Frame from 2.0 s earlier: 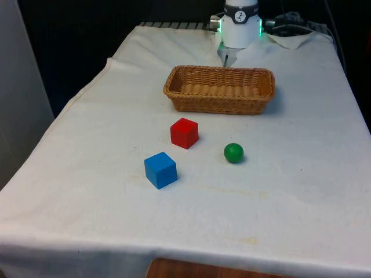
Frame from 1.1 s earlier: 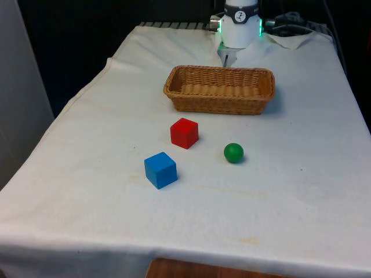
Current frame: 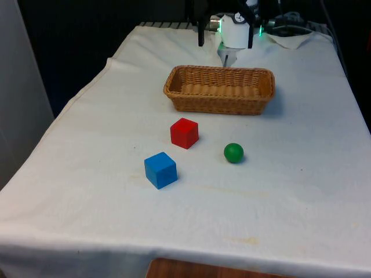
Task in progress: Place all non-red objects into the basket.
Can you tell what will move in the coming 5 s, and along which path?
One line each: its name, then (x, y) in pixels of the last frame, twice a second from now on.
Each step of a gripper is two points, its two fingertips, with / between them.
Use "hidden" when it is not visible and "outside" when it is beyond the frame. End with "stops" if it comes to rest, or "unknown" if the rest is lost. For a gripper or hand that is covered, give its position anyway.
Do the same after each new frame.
black two-finger gripper: (201, 46)/(250, 48) (195, 61)/(243, 66) (190, 78)/(235, 85) (182, 98)/(225, 107) (175, 113)/(217, 124) (173, 125)/(212, 138) (168, 141)/(205, 155) (159, 145)/(195, 159) (151, 151)/(185, 166) (145, 156)/(177, 172) (141, 160)/(173, 177)

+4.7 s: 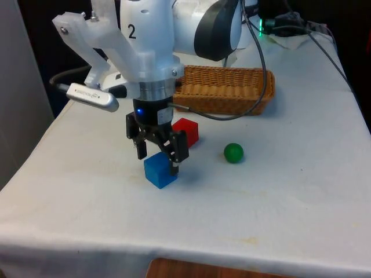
blue cube: (161, 170) (161, 170) (160, 170) (159, 167) (158, 148) (160, 122) (163, 98) (170, 79) (175, 63) (177, 53) (176, 50)
black two-finger gripper: (142, 158)/(174, 175) (141, 161)/(172, 178) (142, 165)/(169, 180) (144, 167)/(164, 177) (143, 148)/(164, 158) (144, 124)/(166, 133) (147, 101)/(171, 108) (154, 83)/(178, 87) (159, 67)/(184, 70) (161, 58)/(186, 60) (160, 55)/(185, 56)

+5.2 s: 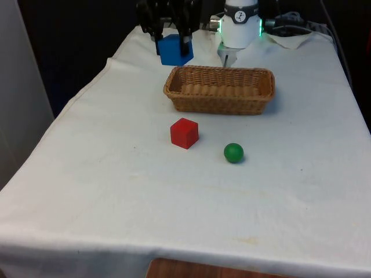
blue cube: (176, 50) (179, 54) (179, 57) (184, 47) (185, 42) (185, 38) (190, 41) (197, 49) (200, 61) (204, 74) (204, 81)
black two-finger gripper: (159, 54)/(185, 55) (163, 59)/(188, 60) (164, 63)/(189, 63) (171, 53)/(195, 51) (172, 47)/(196, 46) (172, 42)/(195, 41) (178, 45)/(200, 44) (185, 54)/(207, 54) (189, 66)/(211, 66) (193, 78)/(214, 79) (193, 84)/(214, 86)

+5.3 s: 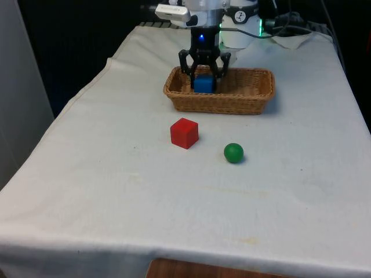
black two-finger gripper: (192, 89)/(214, 90) (191, 82)/(219, 83) (190, 74)/(223, 75) (197, 63)/(231, 62) (204, 60)/(241, 57) (211, 61)/(249, 57) (219, 64)/(258, 58) (227, 72)/(268, 66) (229, 85)/(271, 80) (226, 101)/(269, 97) (224, 117)/(267, 114)

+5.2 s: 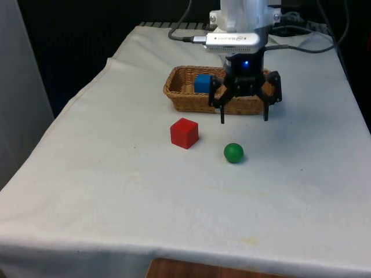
green ball: (234, 153) (234, 153) (234, 153) (234, 153) (234, 153) (234, 153) (236, 149) (237, 133) (238, 109) (240, 92) (242, 80)
black two-finger gripper: (223, 123)/(266, 120) (214, 134)/(257, 132) (214, 144)/(257, 142) (215, 151)/(257, 150) (215, 155)/(257, 153) (218, 157)/(253, 156) (224, 156)/(248, 155) (225, 140)/(249, 140) (227, 116)/(250, 115) (229, 100)/(252, 98) (231, 87)/(254, 85)

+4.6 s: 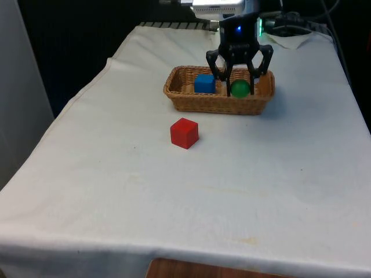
green ball: (240, 89) (243, 77) (245, 66) (248, 55) (247, 61) (246, 67) (246, 78) (246, 89) (245, 93) stops
black two-finger gripper: (229, 96)/(252, 94) (232, 85)/(254, 83) (235, 74)/(257, 71) (238, 63)/(259, 60) (237, 68)/(258, 66) (237, 74)/(256, 72) (234, 82)/(256, 80) (231, 91)/(256, 89) (227, 91)/(260, 89) (227, 80)/(264, 76) (227, 70)/(265, 66)

